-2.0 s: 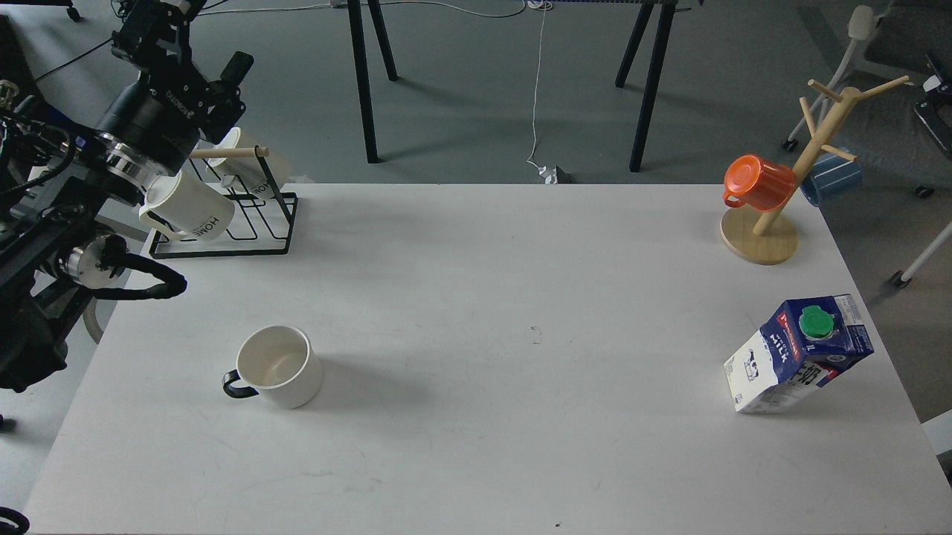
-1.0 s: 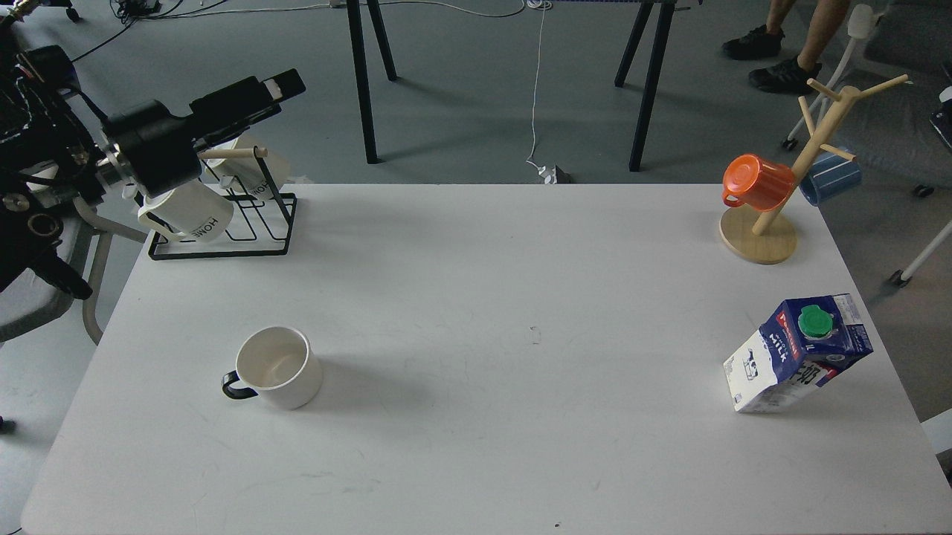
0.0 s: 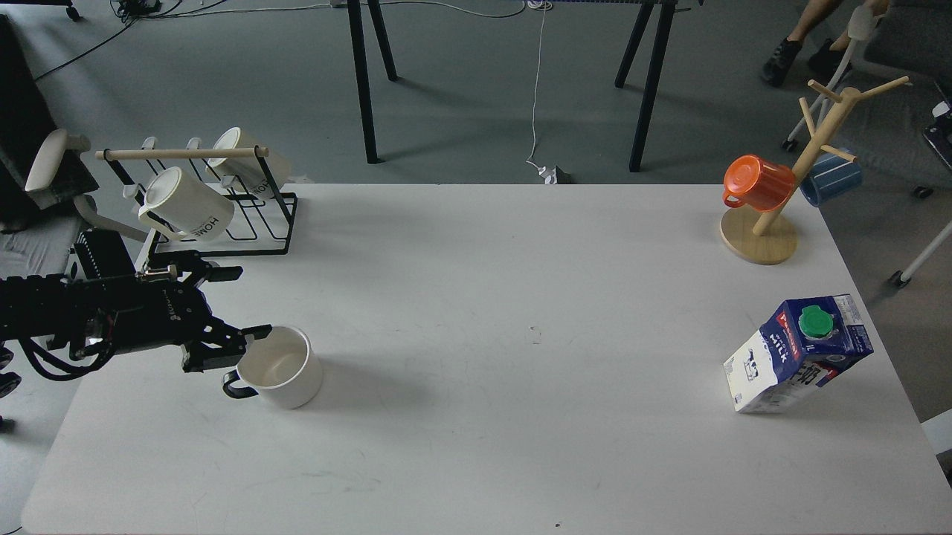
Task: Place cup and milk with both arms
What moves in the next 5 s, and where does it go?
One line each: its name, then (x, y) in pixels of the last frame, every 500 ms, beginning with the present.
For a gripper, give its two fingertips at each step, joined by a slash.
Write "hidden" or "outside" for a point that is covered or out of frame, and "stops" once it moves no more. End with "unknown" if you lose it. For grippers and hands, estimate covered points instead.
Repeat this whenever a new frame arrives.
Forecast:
white mug with black handle: (278, 367) (278, 367) (278, 367) (278, 367) (278, 367) (278, 367) (281, 369) (291, 370) (345, 363) (400, 356) (449, 358)
robot's left gripper: (265, 322)/(236, 270) (282, 336)/(261, 283) (286, 341)/(266, 289) (290, 344)/(272, 292) (279, 339)/(261, 294) (282, 340)/(270, 310) (284, 343)/(278, 326) (283, 336)/(281, 331) (293, 315)/(292, 310) (393, 308)/(392, 302) (477, 327)/(476, 320)
robot's right gripper: outside/(939, 82) outside/(937, 91) outside/(937, 100) outside/(939, 112) outside/(941, 120) outside/(940, 128) outside/(942, 128) outside/(942, 127) outside outside outside

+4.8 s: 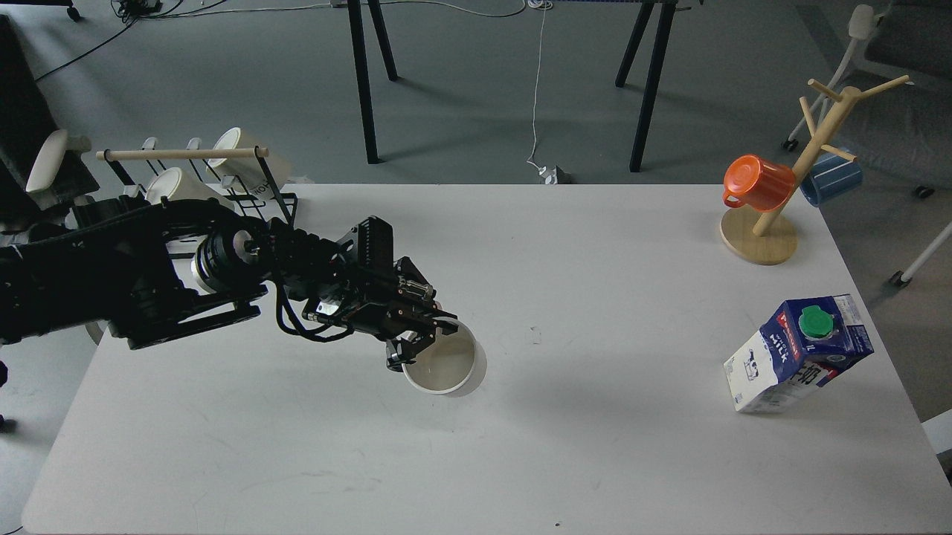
white mug with black handle: (442, 357) (461, 360) (479, 364) stops
robot's left gripper: (458, 323)/(458, 316) (482, 336)/(481, 324) (478, 341)/(477, 322) (531, 283)/(507, 256) outside/(389, 8) outside outside outside/(205, 10) outside/(216, 22) outside/(218, 36) outside/(218, 43)
robot's right gripper: outside outside outside outside outside outside outside outside (899, 439)/(834, 464) (826, 405)/(766, 430) (821, 378)/(760, 403)

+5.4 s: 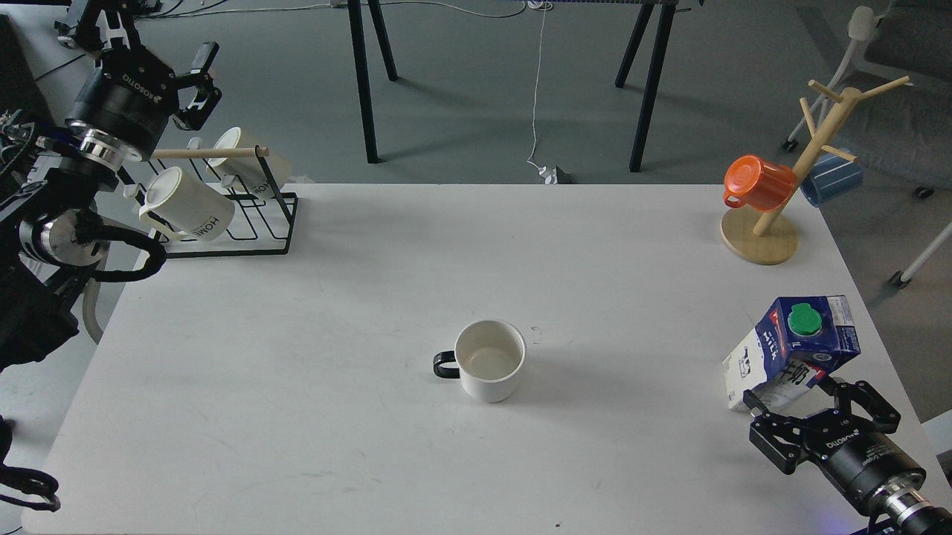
blue and white milk carton with green cap: (788, 351) (786, 347) (791, 346) (794, 345) (793, 343) (784, 332) (741, 300) (661, 290) (614, 311) (601, 321) (593, 329)
robot's left gripper: outside/(219, 47) outside/(219, 55) outside/(220, 61) (159, 6)/(221, 67) (160, 12)/(221, 72) (160, 18)/(221, 78) (173, 23)/(232, 82) (183, 31)/(239, 90) stops
robot's right gripper: (807, 373)/(747, 396) (809, 364)/(747, 383) (836, 363)/(770, 376) (827, 360)/(762, 373) (805, 356)/(766, 362) (802, 349)/(771, 353) (762, 302)/(731, 310) (649, 298)/(619, 311) (621, 321)/(591, 335) (614, 330)/(582, 345) (600, 332)/(568, 348)

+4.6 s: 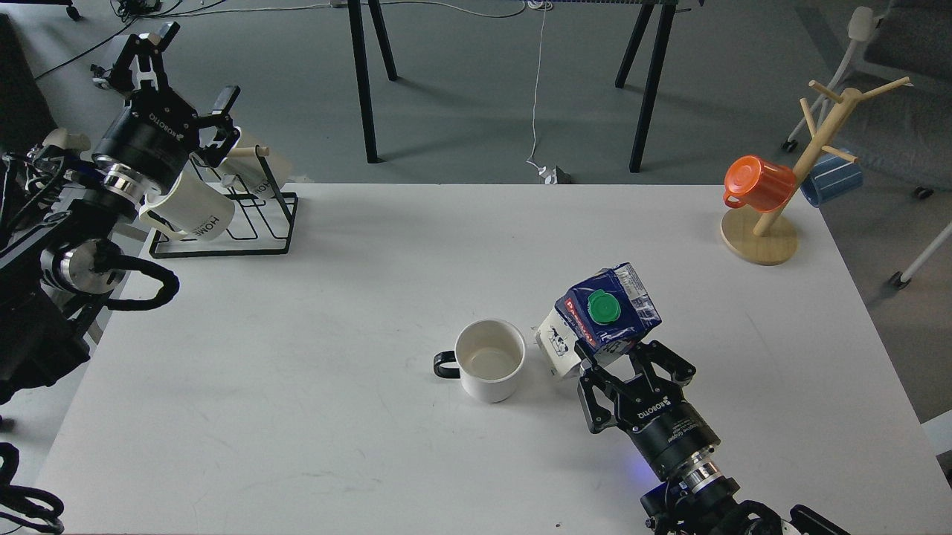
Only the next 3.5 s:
blue and white milk carton with green cap: (598, 322) (591, 331) (586, 341) (585, 348) stops
robot's left gripper: (184, 33)/(240, 91) (184, 33)/(240, 91) (184, 33)/(240, 92) (184, 34)/(240, 92) (185, 34)/(240, 92) (185, 34)/(240, 92) (180, 36)/(235, 94) (147, 73)/(202, 129)
robot's right gripper: (608, 329)/(576, 345) (602, 336)/(569, 352) (599, 345)/(563, 363) (613, 348)/(557, 376) (612, 357)/(556, 385) (626, 368)/(568, 396) (669, 403)/(611, 439) (912, 257)/(827, 299)

